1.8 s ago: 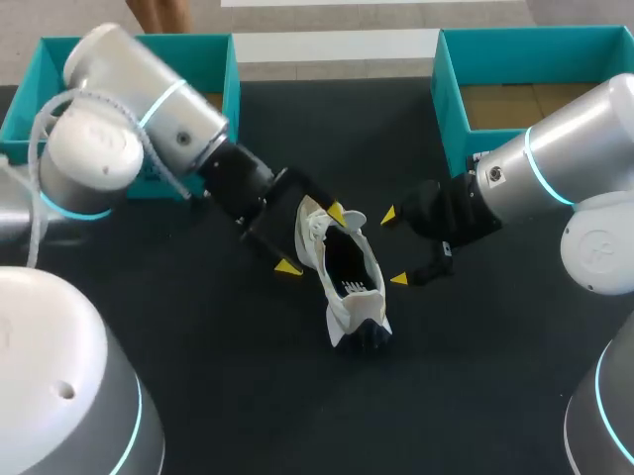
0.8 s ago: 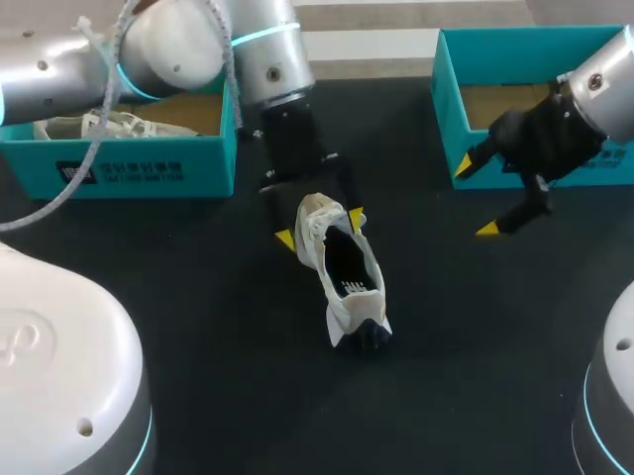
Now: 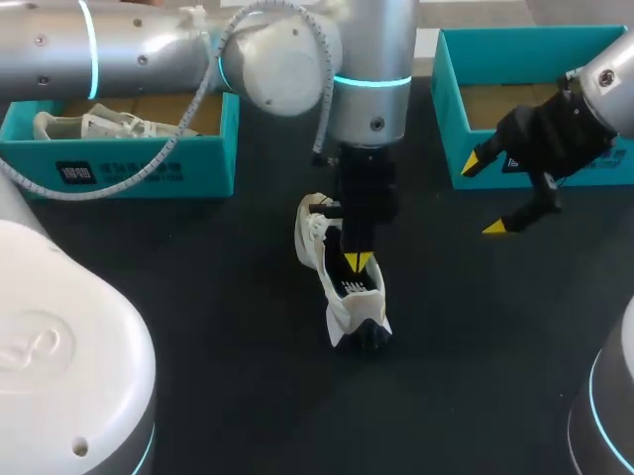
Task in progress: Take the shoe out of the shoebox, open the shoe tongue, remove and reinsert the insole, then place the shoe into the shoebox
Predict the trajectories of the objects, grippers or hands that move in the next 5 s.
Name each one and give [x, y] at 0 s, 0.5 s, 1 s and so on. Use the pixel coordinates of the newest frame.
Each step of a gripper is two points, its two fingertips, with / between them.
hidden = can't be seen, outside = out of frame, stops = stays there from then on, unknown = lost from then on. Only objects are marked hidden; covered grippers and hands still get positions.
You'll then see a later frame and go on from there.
robot's left gripper: [355, 272]/[354, 272] [351, 278]/[350, 278] [346, 292]/[346, 293] [353, 298]/[352, 298] [360, 305]/[359, 305] [348, 269]/[347, 269] [348, 262]/[342, 265] [364, 258]/[320, 269] [368, 247]/[318, 261] [360, 229]/[314, 243] [344, 251]/[334, 254]

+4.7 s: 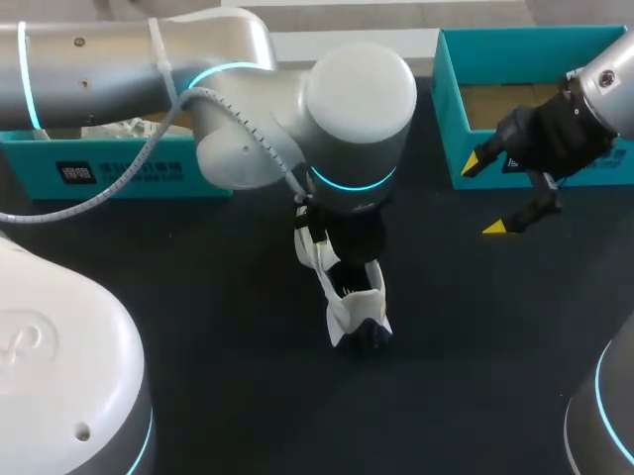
beige sneaker: [343, 271] [343, 271] [343, 271] [343, 271] [343, 271] [343, 271] [341, 264] [336, 247] [322, 201] [303, 165] [253, 139]
robot's left gripper: [355, 233]/[323, 243] [346, 257]/[337, 260] [345, 233]/[311, 264] [348, 232]/[327, 278] [357, 267]/[361, 324] [359, 295]/[366, 344] [361, 325]/[364, 339] [358, 320]/[359, 327] [324, 254]/[323, 261] [314, 231]/[313, 239] [241, 192]/[237, 198]

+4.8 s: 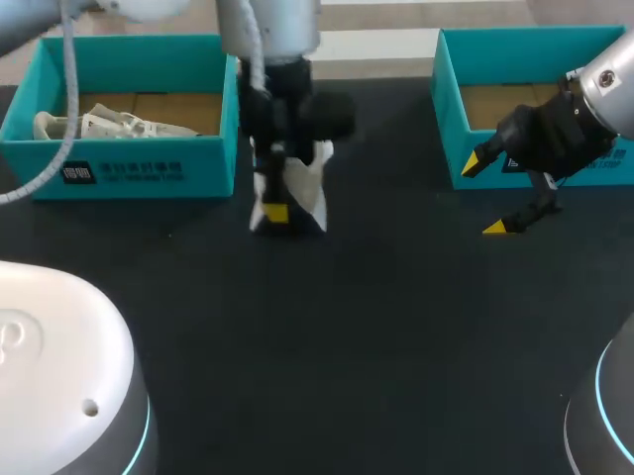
beige sneaker: [290, 154] [196, 117] [112, 85] [71, 75] [51, 65] [21, 32] [17, 13] [24, 6] [41, 12] [64, 18] [82, 29]
robot's left gripper: [282, 218]/[280, 224] [167, 167]/[162, 172] [69, 130]/[63, 135] [39, 123]/[33, 127] [10, 112]/[4, 117] outside outside [1, 38]/outside [2, 47]/outside outside outside

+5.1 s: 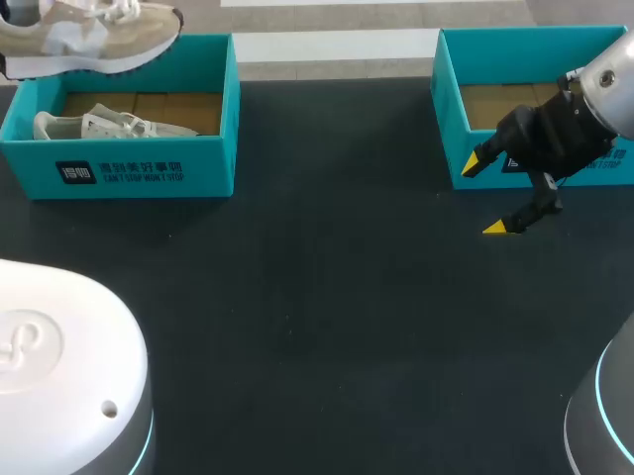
beige sneaker: [85, 32] [87, 34] [97, 43] [103, 47] [111, 57] [119, 65] [125, 70] [132, 78] [138, 87] [140, 92] [141, 93]
robot's left gripper: outside outside [15, 48]/[6, 47] [24, 52]/[15, 50] [36, 60]/[27, 58] [44, 68]/[35, 66] [53, 76]/[44, 74] [61, 83]/[53, 81] [68, 92]/[61, 90] [73, 101]/[65, 99] [86, 100]/[55, 92]

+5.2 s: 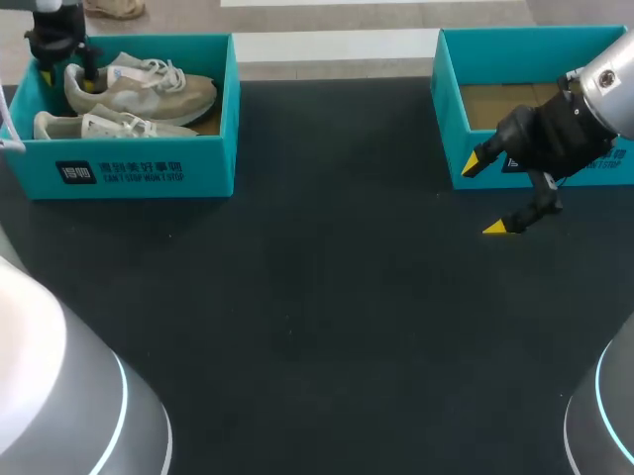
white sneaker with black logo: [119, 142] [119, 142] [119, 142] [119, 142] [119, 142] [118, 143] [113, 136] [91, 97] [86, 69] [95, 53] [137, 79]
robot's left gripper: [87, 94]/[55, 87] [84, 70]/[51, 67] [71, 68]/[38, 65] [61, 106]/[29, 102] [51, 122]/[24, 119] [56, 138]/[33, 135] [44, 142]/[36, 141] [12, 90]/[5, 89] outside outside [38, 64]/[31, 63]

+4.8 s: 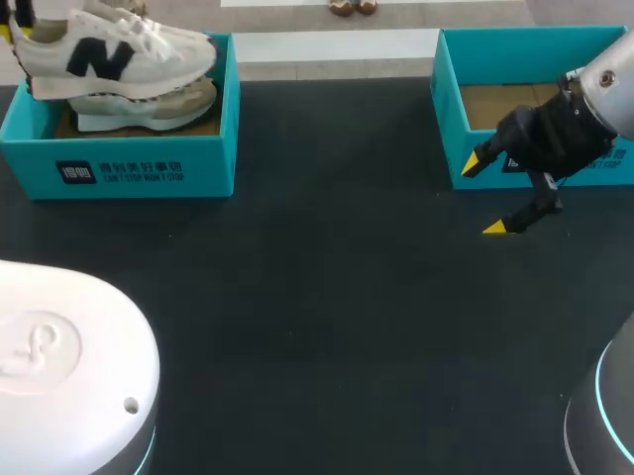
white sneaker with black logo: [113, 55] [173, 114] [173, 129] [193, 151] [245, 182] [296, 213] [329, 245] [342, 268] [341, 274] [341, 279] [341, 283]
robot's left gripper: [20, 46]/[13, 45] [76, 104]/[68, 103] [70, 119]/[63, 118] [70, 121]/[62, 120] [122, 163]/[114, 162] [186, 212]/[179, 212] [229, 242]/[222, 242] [248, 265]/[241, 265] [252, 275]/[246, 275] [278, 276]/[246, 279] [262, 234]/[209, 254]

